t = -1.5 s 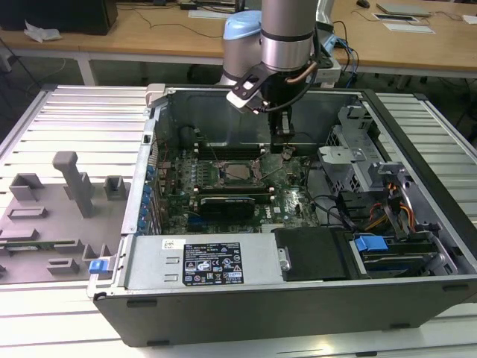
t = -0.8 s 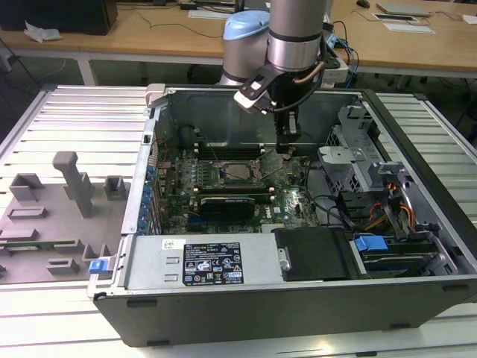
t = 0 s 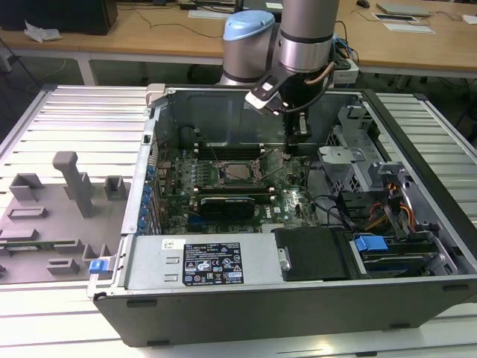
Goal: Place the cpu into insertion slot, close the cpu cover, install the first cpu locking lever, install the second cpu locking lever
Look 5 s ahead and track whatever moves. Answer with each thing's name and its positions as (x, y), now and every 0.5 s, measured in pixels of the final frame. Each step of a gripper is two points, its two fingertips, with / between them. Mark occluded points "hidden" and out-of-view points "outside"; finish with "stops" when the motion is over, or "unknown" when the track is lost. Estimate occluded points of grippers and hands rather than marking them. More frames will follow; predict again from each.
metal cpu locking lever: (271, 173) (271, 173) (271, 173) (271, 172) (269, 171) (267, 170) (265, 169) (263, 169) (262, 169) (260, 169) (257, 169)
gripper: (290, 153)/(290, 153) (292, 156)/(291, 155) (291, 159)/(291, 158) (290, 159)/(290, 159) (284, 159)/(284, 159) (279, 159)/(279, 159) (275, 159)/(275, 159) (273, 159)/(273, 159) (271, 159)/(271, 159) (267, 159)/(267, 159) (262, 159)/(262, 159)

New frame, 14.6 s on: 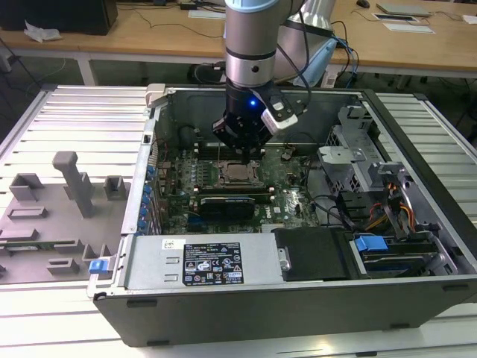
metal cpu locking lever: (249, 171) (247, 173) (245, 175) (243, 177) stops
gripper: (245, 161)/(245, 161) (246, 159)/(246, 159) (244, 159)/(244, 159) (240, 159)/(240, 160) (240, 159)/(240, 160) (240, 159)/(240, 160) (240, 159)/(240, 160) (240, 159)/(240, 159) (239, 159)/(239, 159) (236, 159)/(236, 159) (233, 159)/(232, 159)

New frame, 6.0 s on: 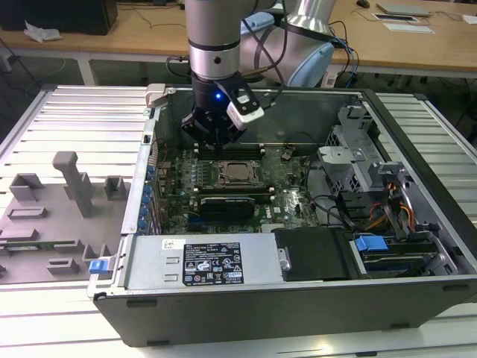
metal cpu locking lever: (218, 152) (218, 152) (218, 152) (218, 152) (219, 152) (220, 152) (224, 153) (228, 154) (232, 154) stops
gripper: (219, 159)/(219, 159) (219, 159)/(218, 159) (219, 154)/(219, 154) (218, 153)/(218, 153) (215, 147)/(215, 147) (214, 141)/(214, 141) (214, 140)/(214, 140) (216, 142)/(216, 142) (222, 142)/(222, 142) (231, 143)/(231, 143) (234, 143)/(234, 143)

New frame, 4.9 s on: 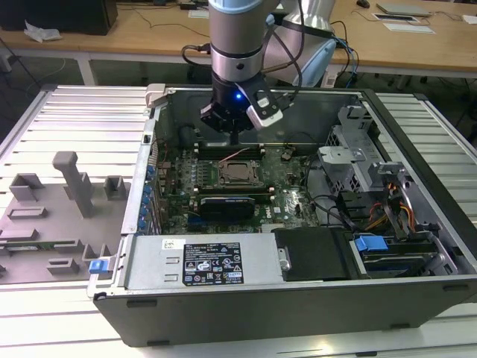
gripper: (234, 143)/(234, 143) (235, 143)/(234, 143) (237, 144)/(237, 144) (239, 146)/(239, 146) (241, 148)/(240, 148) (242, 150)/(241, 150) stops

